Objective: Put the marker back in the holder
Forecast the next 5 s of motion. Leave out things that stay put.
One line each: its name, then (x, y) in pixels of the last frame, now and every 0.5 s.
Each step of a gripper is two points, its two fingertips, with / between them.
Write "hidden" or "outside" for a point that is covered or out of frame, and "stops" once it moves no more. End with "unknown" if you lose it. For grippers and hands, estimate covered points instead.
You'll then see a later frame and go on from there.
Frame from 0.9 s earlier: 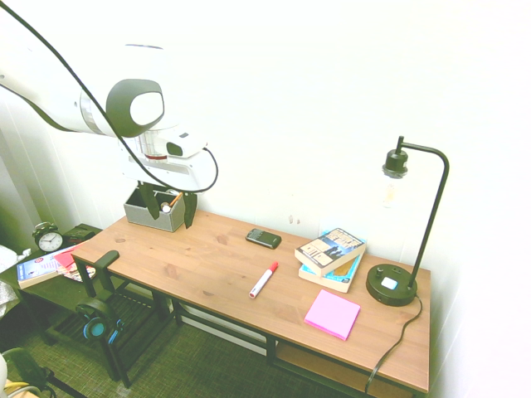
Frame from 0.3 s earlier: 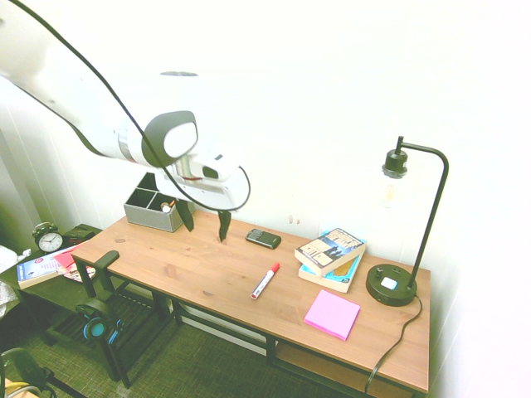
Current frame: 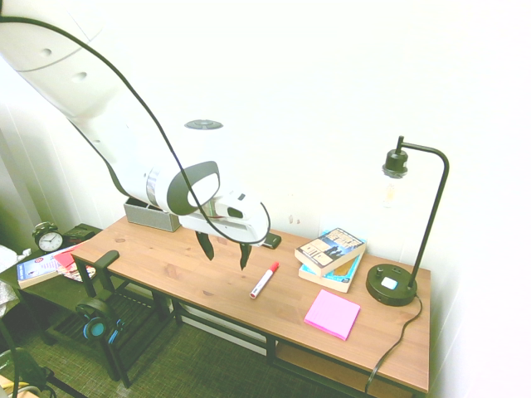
white marker with red cap: (264, 280) (264, 280) (264, 280) (261, 279) (257, 278) (159, 205) (112, 160) (129, 180) (134, 192) (137, 200) (134, 203)
gripper: (243, 265)/(214, 256) (261, 279)/(232, 269) (267, 289)/(244, 281) (262, 291)/(247, 286) (255, 289)/(249, 286) (163, 225)/(160, 223) (96, 153)/(94, 151) (120, 174)/(119, 172) (125, 190)/(124, 188) (129, 193)/(128, 191) (131, 190)/(127, 180)

